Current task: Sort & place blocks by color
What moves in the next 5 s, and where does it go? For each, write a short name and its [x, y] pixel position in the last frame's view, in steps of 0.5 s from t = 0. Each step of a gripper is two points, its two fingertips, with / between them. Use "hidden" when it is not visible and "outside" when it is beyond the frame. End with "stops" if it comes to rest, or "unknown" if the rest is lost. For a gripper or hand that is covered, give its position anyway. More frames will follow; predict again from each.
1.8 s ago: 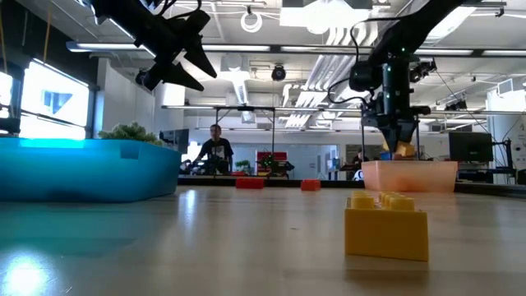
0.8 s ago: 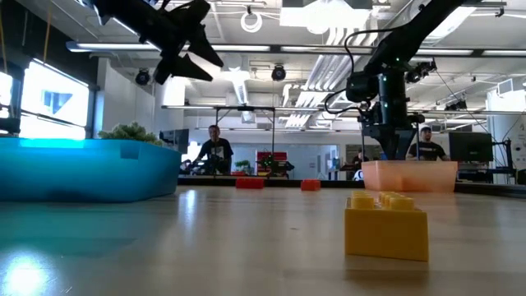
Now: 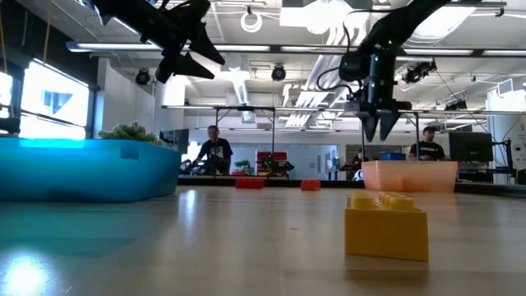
robot's left gripper: [214, 76]/[224, 64] [214, 76]/[224, 65] [221, 69]/[225, 59] [223, 66]/[225, 55] [218, 55]/[218, 45] [204, 67]/[206, 57] stops
robot's right gripper: [369, 144]/[381, 143] [343, 119]/[355, 120] [329, 109]/[342, 113] [316, 98]/[332, 104] [310, 85]/[328, 93] [366, 91]/[386, 93] [430, 115]/[451, 109] outside/[519, 131] outside outside outside

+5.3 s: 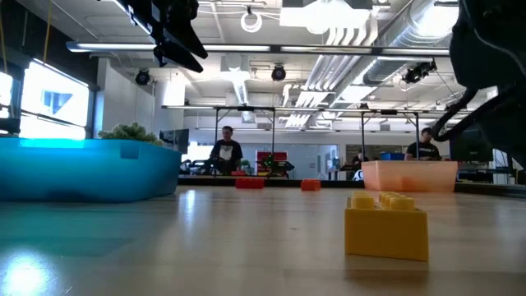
red block: hidden hidden hidden [373, 92] [296, 45] [249, 16] hidden hidden hidden hidden hidden
robot's left gripper: [202, 70]/[206, 58] [202, 70]/[206, 58] [202, 70]/[206, 58] [205, 66]/[205, 52] [219, 37]/[213, 18] [224, 16]/outside outside outside outside outside outside
robot's right gripper: outside outside outside [364, 98]/[364, 105] [272, 47]/[278, 58] [232, 2]/[237, 16] outside outside outside outside outside

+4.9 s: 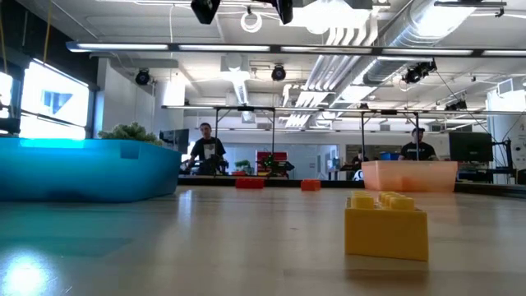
red block: hidden hidden [223, 7] [213, 23] [197, 34] [169, 44] [82, 37] hidden hidden hidden hidden
robot's left gripper: outside outside [236, 5]/outside [228, 26]/[225, 16] [216, 34]/[212, 24] [190, 44]/[186, 33] [129, 50]/[123, 36] outside outside outside outside
robot's right gripper: outside outside/[227, 1] outside/[230, 8] outside/[233, 15] [230, 4]/[240, 27] outside/[252, 1] outside/[269, 17] [273, 18]/[275, 33] [275, 34]/[279, 46] [281, 42]/[284, 53] [286, 46]/[288, 56]

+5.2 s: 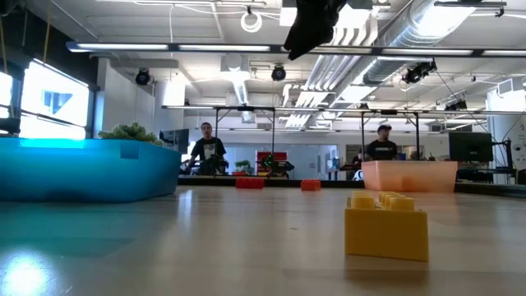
orange block: [311, 185] [311, 185] [311, 185] [311, 185] [311, 185] [311, 185] [311, 185] [312, 185] [308, 174] [295, 146] [282, 118]
robot's left gripper: outside [83, 63]/[83, 45] [179, 72]/[184, 65] [208, 70]/[214, 64] [202, 77]/[209, 75] stops
robot's right gripper: [286, 50]/[289, 59] [290, 69]/[301, 78] [289, 72]/[304, 81] [289, 96]/[305, 104] [289, 138]/[306, 144] [295, 160]/[314, 164] [298, 175]/[318, 178] [302, 191]/[320, 193] [305, 190]/[315, 191] [291, 152]/[298, 156] [283, 121]/[288, 127]

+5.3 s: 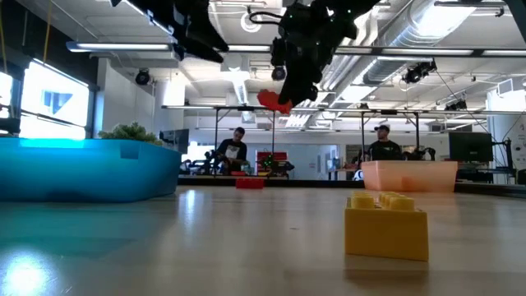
orange block: [275, 101] [260, 77] [246, 53] [235, 33] [234, 32] [227, 40] [188, 75] [124, 94] [115, 115] [107, 135] hidden
robot's left gripper: [222, 62]/[227, 53] [230, 48]/[233, 35] [232, 46]/[235, 32] [240, 31]/[242, 15] [238, 34]/[240, 24] [236, 36]/[237, 30] [198, 75]/[197, 70] [124, 97]/[119, 92] [107, 119]/[100, 115] [114, 145]/[103, 141] [115, 157]/[102, 154]
robot's right gripper: [280, 105]/[282, 111] [263, 71]/[262, 77] [249, 50]/[248, 58] [238, 34]/[237, 42] [236, 32]/[235, 40] [235, 35]/[236, 48] [236, 38]/[238, 52] [238, 42]/[240, 55] [238, 41]/[240, 55] [239, 43]/[241, 57] [248, 54]/[251, 70]

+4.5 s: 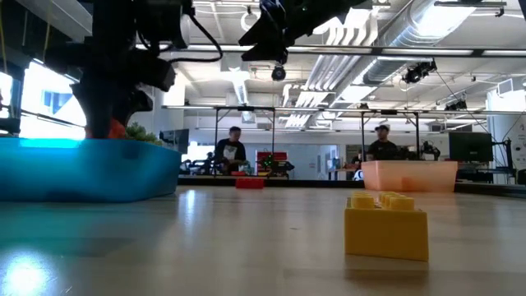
robot's left gripper: [114, 145]/[103, 141] [115, 157]/[102, 154] [135, 132]/[125, 128] [173, 103]/[170, 103] [205, 82]/[208, 81] [207, 81]/[211, 79] [202, 87]/[205, 83] [203, 84]/[206, 78] stops
robot's right gripper: [239, 43]/[241, 57] [248, 54]/[251, 70] [251, 66]/[256, 77] [275, 82]/[280, 96] [280, 67]/[297, 90] [304, 36]/[332, 65] [408, 0]/[430, 39] outside outside outside outside

